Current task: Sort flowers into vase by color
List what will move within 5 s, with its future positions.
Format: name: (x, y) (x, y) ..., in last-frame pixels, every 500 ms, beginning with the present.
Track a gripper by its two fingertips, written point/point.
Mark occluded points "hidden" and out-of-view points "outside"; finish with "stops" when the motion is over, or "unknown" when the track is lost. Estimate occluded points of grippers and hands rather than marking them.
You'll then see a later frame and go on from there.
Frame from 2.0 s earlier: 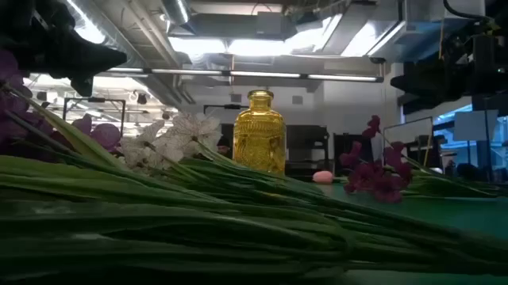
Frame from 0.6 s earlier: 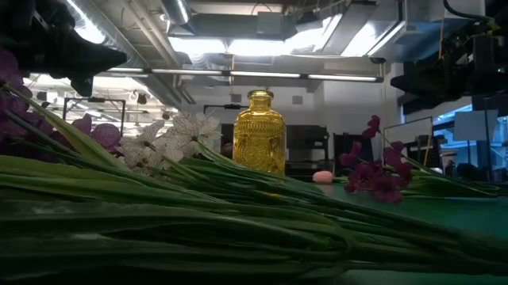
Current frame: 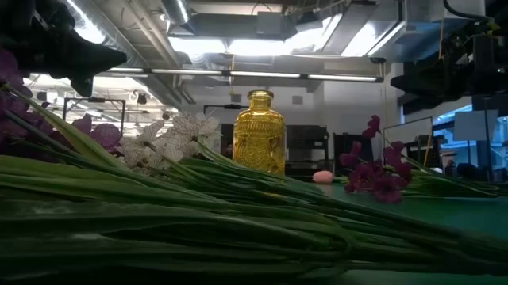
robot's left gripper: (125, 58)/(125, 58) (125, 58)/(125, 58) (125, 58)/(125, 58) (125, 58)/(125, 58) (125, 58)/(125, 58) (125, 58)/(125, 58) (125, 58)/(125, 58) (125, 58)/(125, 58) (125, 58)/(125, 58) (125, 47)/(125, 47) (124, 37)/(124, 37)

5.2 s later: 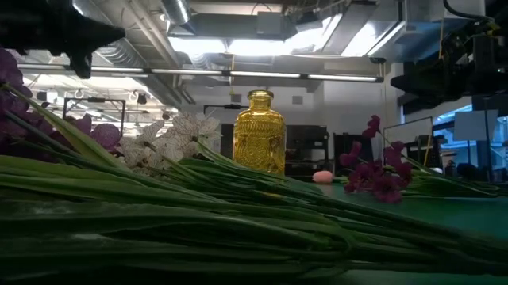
dark flower with broad green leaves: hidden hidden hidden hidden hidden hidden hidden hidden (171, 110) (217, 57) (263, 5)
robot's left gripper: (124, 40)/(124, 40) (125, 78)/(125, 78) (88, 125)/(88, 125) (106, 154)/(105, 154) (95, 171)/(94, 173) (84, 184)/(82, 184) (92, 182)/(92, 183) (85, 184)/(84, 184) (148, 113)/(148, 113) outside outside

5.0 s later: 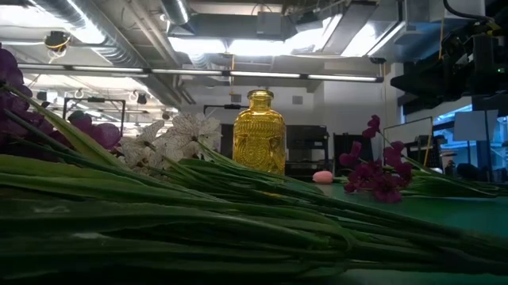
dark flower with broad green leaves: (263, 5) (258, 7) (250, 12) (252, 26) (256, 43) (260, 60) (263, 66) stops
robot's left gripper: outside outside outside outside (258, 52)/(260, 43) (228, 52)/(231, 35) (163, 72)/(171, 67) (140, 94)/(150, 95) (151, 94)/(159, 95) (159, 52)/(165, 47) (126, 121)/(137, 124)
robot's right gripper: (393, 81)/(392, 81) (393, 81)/(392, 81) (393, 81)/(392, 81) (393, 81)/(392, 81) (393, 81)/(392, 81) (393, 81)/(392, 81) (393, 81)/(392, 81) (393, 81)/(392, 81) (398, 43)/(397, 44) (395, 1)/(395, 2) (360, 32)/(360, 33)

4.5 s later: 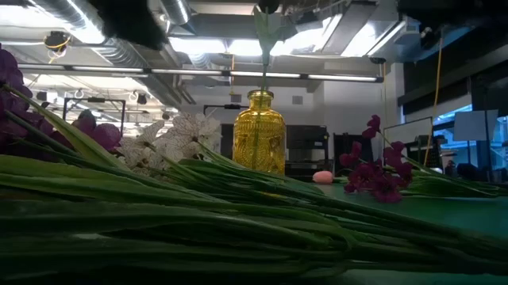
sprig of small white flowers: hidden hidden hidden hidden hidden (189, 113) (211, 22) (227, 32) (245, 39) (250, 51) (256, 63)
robot's left gripper: (159, 52)/(165, 47) (126, 121)/(137, 124) (116, 162)/(124, 167) (112, 177)/(118, 182) (117, 177)/(117, 178) (173, 107)/(173, 107) (214, 26)/(214, 25) (229, 48)/(229, 48) (249, 58)/(249, 58) (250, 69)/(250, 69) (258, 95)/(258, 95)
robot's right gripper: (395, 1)/(395, 2) (360, 32)/(360, 33) (361, 36)/(357, 45) (362, 34)/(357, 46) (362, 34)/(357, 46) (363, 35)/(358, 47) (357, 52)/(352, 63) (339, 14)/(336, 25) stops

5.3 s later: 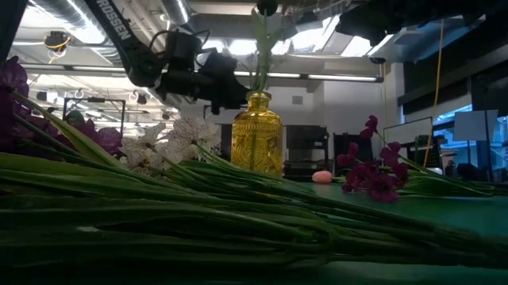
sprig of small white flowers: (259, 70) (270, 89) (275, 96) stops
pink tulip: (361, 178) (361, 178) (361, 178) (361, 178) (361, 178) (362, 178) (364, 178) (366, 178) (350, 127) (345, 44) (311, 19)
robot's left gripper: (257, 99)/(259, 97) (252, 115)/(256, 110) (214, 82)/(219, 77) (202, 13)/outside (199, 2)/outside outside stops
robot's right gripper: (340, 14)/(336, 25) (340, 15)/(336, 25) (362, 85)/(363, 88) (380, 148)/(387, 146) (378, 179)/(386, 177) (380, 180)/(386, 178) (383, 181)/(385, 180) (392, 182)/(392, 182) (371, 136)/(371, 136) (344, 27)/(344, 27) outside

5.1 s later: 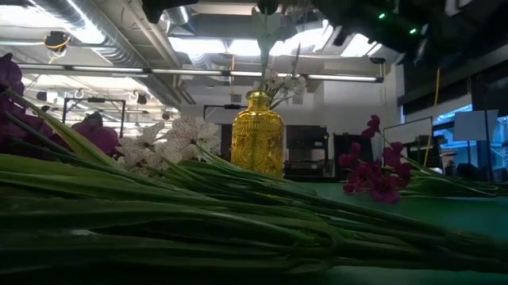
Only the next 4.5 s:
sprig of small white flowers: (277, 94) (277, 94) (277, 94) (276, 95) (275, 96) (275, 96) (268, 95) stops
pink tulip: (302, 17) (278, 23) (264, 31) (255, 48) (250, 66) (244, 81) stops
robot's left gripper: outside (195, 4)/outside (194, 14)/outside (193, 15)/outside (192, 18)/(191, 2) (192, 18)/(191, 2) (188, 26)/(187, 10) (188, 21)/(187, 2) (185, 15)/outside (185, 16)/outside
robot's right gripper: outside (270, 0)/(270, 0) (261, 31)/(261, 31) (255, 53)/(255, 53) (253, 80)/(253, 80) (254, 81)/(256, 84) (282, 47)/(283, 51) (343, 14)/(337, 28) (415, 92)/(405, 99) (470, 138)/(450, 140)

